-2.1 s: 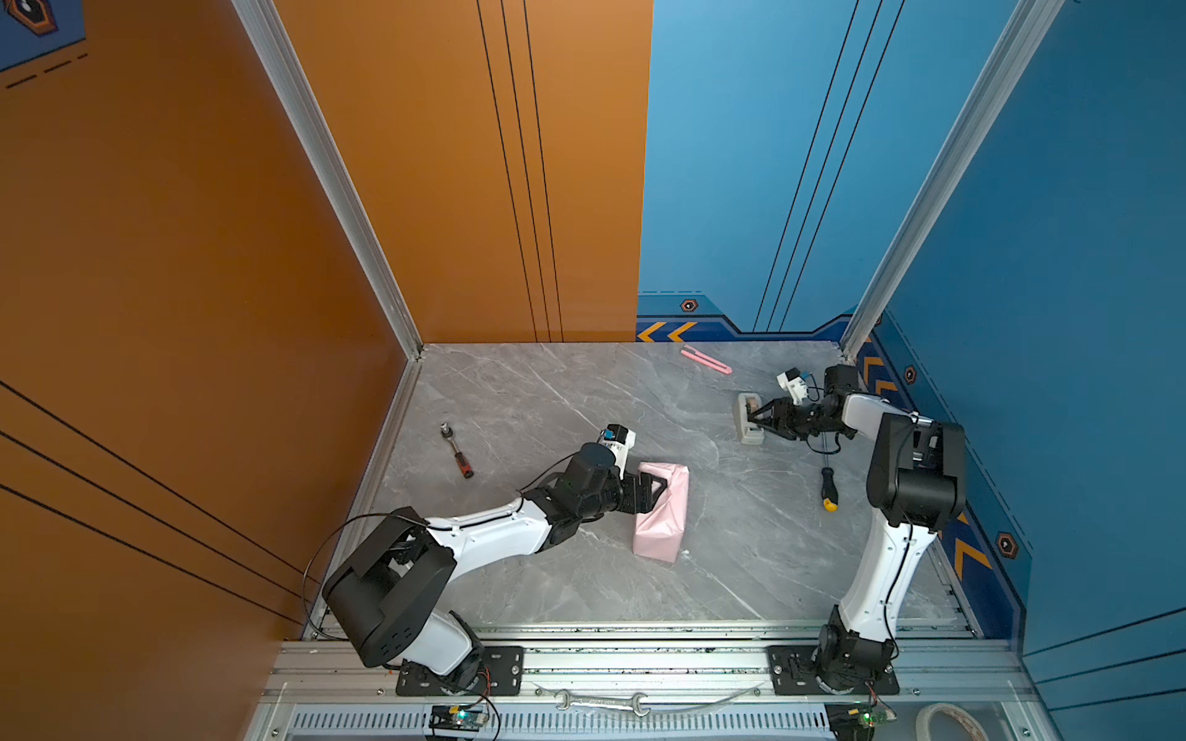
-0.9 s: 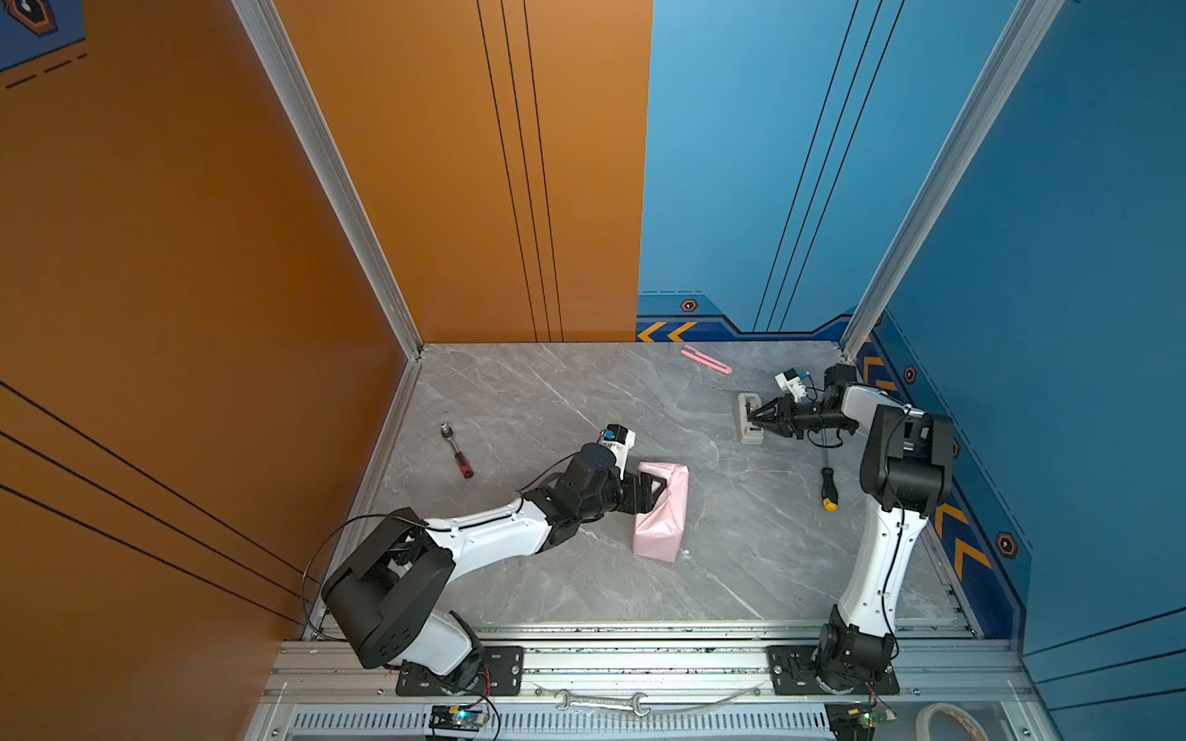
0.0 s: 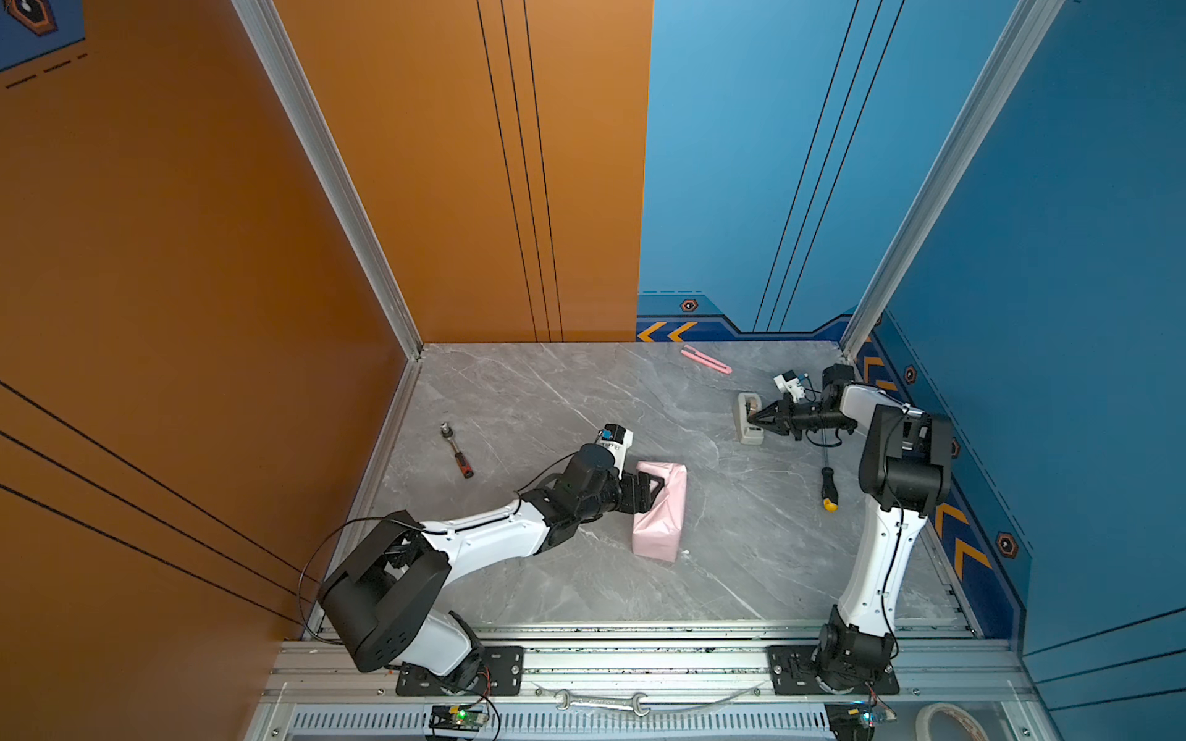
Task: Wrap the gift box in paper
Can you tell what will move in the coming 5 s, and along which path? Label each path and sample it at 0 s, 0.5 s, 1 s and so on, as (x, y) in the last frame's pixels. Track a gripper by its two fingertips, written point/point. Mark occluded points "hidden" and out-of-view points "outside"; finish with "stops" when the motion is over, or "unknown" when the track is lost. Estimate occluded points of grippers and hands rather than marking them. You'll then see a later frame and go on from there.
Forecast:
robot's right gripper: (749, 419)/(749, 419) (752, 412)/(753, 412) (759, 444)/(759, 444) (755, 452)/(755, 452) (760, 457)/(760, 457) (749, 461)/(749, 461) (758, 468)/(758, 469) (762, 450)/(763, 450) (705, 471)/(706, 471) (675, 505)/(676, 504) (673, 499)/(674, 499)

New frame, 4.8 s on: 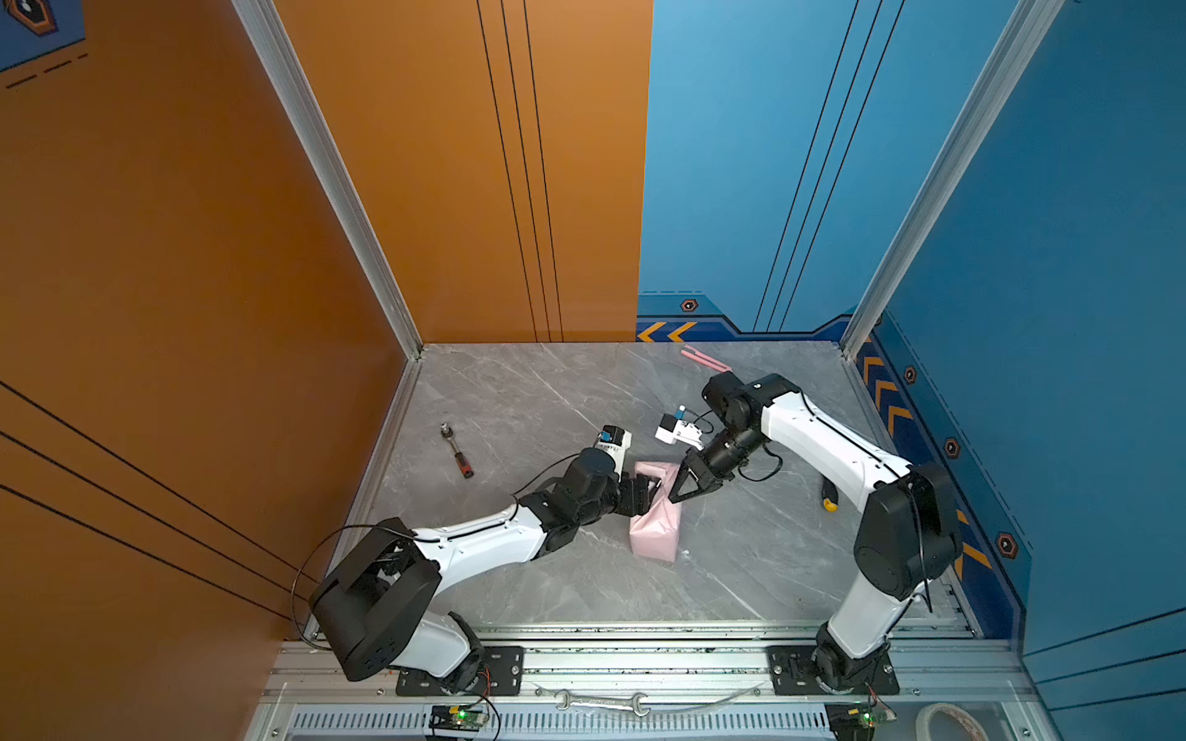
robot's right gripper: (672, 500)/(672, 500) (685, 486)/(685, 486) (674, 470)/(675, 470) (667, 477)/(668, 477) (661, 484)/(661, 484) (666, 492)/(666, 492) (667, 491)/(667, 492) (668, 490)/(669, 490) (665, 479)/(666, 479) (673, 493)/(674, 493) (667, 490)/(668, 490)

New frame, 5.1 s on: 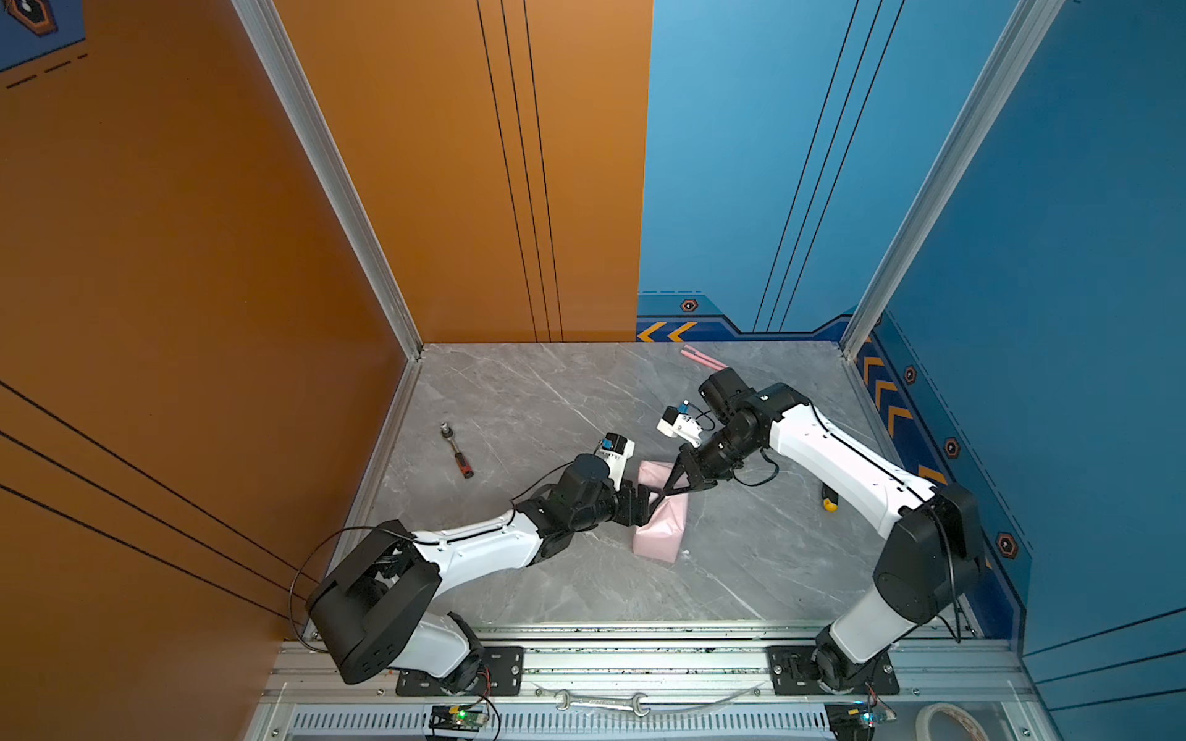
robot's left gripper: (632, 486)/(661, 495) (630, 486)/(661, 494) (629, 485)/(660, 494) (629, 485)/(660, 494) (629, 484)/(660, 494) (629, 484)/(660, 494) (623, 485)/(653, 496) (624, 481)/(649, 502) (641, 472)/(662, 496) (652, 464)/(666, 477) (646, 470)/(647, 471)

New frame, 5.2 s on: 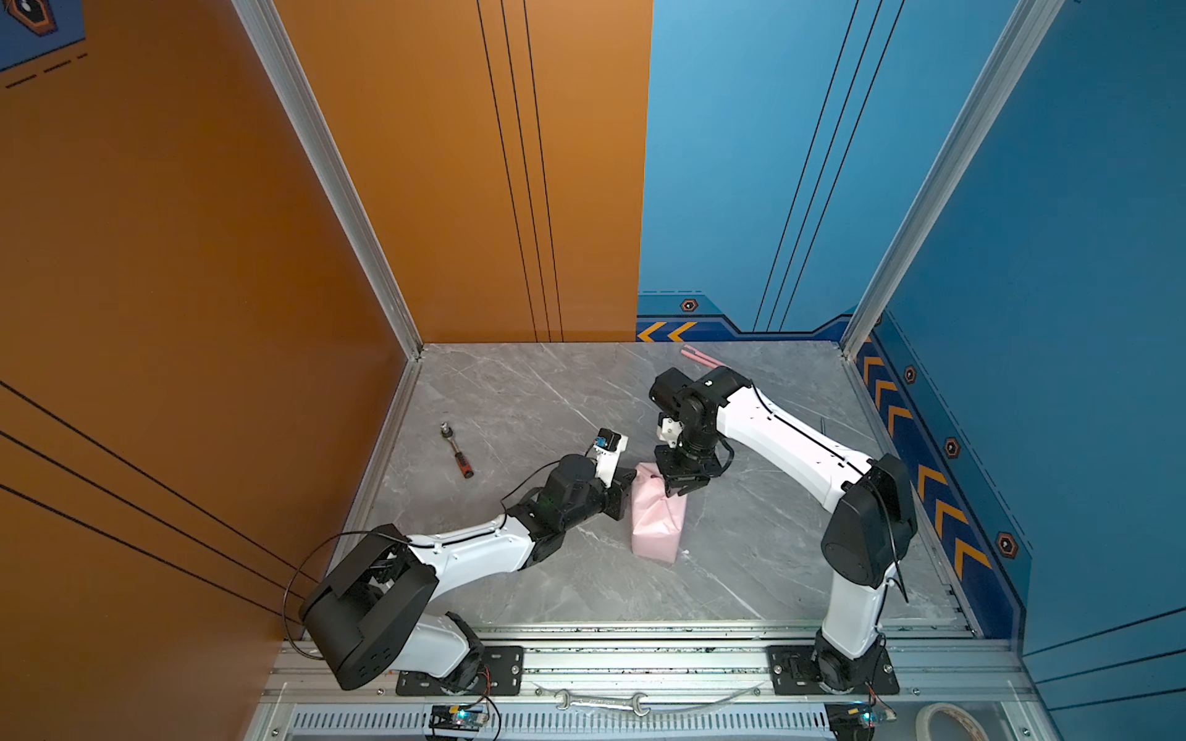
robot's left gripper: (635, 473)/(635, 473) (632, 467)/(640, 471) (634, 458)/(649, 467) (644, 470)/(652, 476) (651, 473)/(657, 478) (653, 474)/(660, 478) (656, 476)/(662, 481) stops
robot's right gripper: (667, 495)/(678, 494) (665, 495)/(678, 494) (670, 495)/(677, 495) (669, 494)/(677, 494) (673, 494)/(685, 494) (678, 494)/(691, 496) (684, 504)/(691, 507) (681, 501)/(692, 505) (675, 465)/(706, 477) (670, 486)/(692, 493) (679, 494)/(681, 495)

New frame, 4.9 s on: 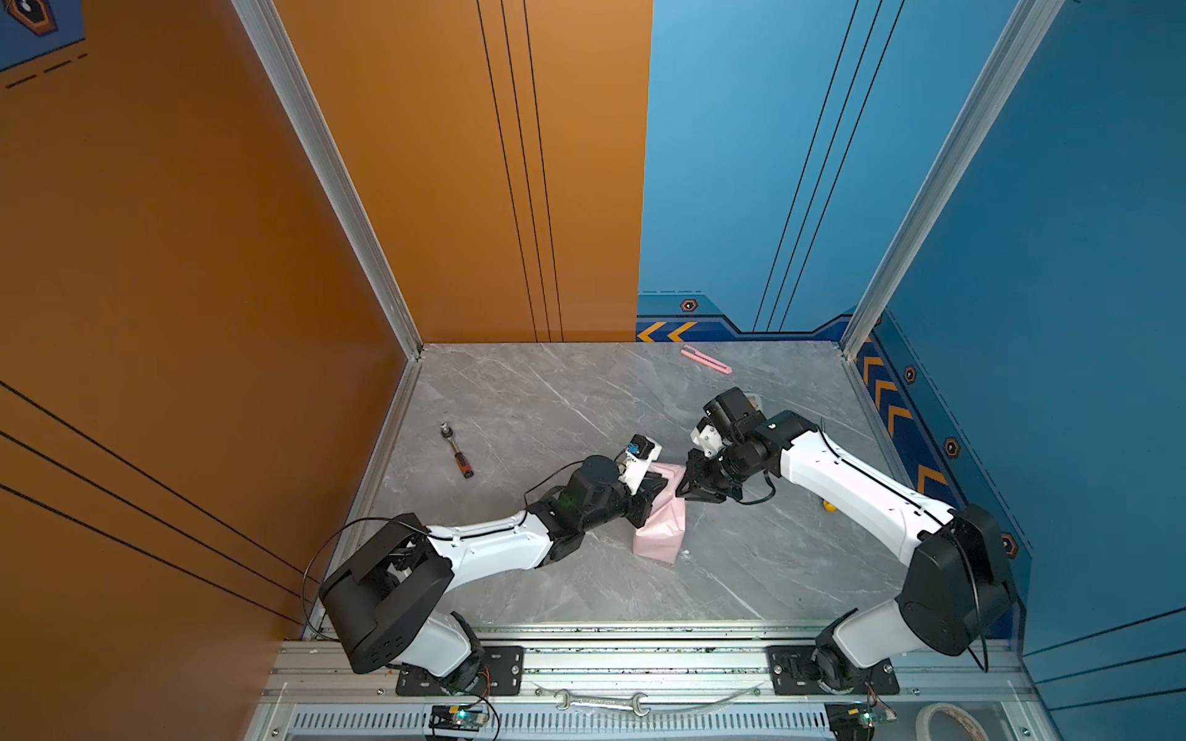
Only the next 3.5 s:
pink wrapped gift box: (662, 511) (660, 511) (660, 511) (659, 510) (658, 507) (669, 509) (697, 519) (702, 521)
robot's left gripper: (661, 480)/(667, 484) (661, 480)/(667, 484) (643, 471)/(663, 486) (611, 481)/(631, 489) (616, 485)/(634, 493) (656, 488)/(675, 504) (548, 437)/(594, 448) (461, 461)/(506, 460)
robot's right gripper: (678, 494)/(685, 497) (677, 494)/(686, 499) (678, 491)/(694, 498) (702, 511)/(715, 517) (664, 508)/(675, 513) (713, 519)/(728, 526) (769, 471)/(816, 488) (766, 458)/(811, 462)

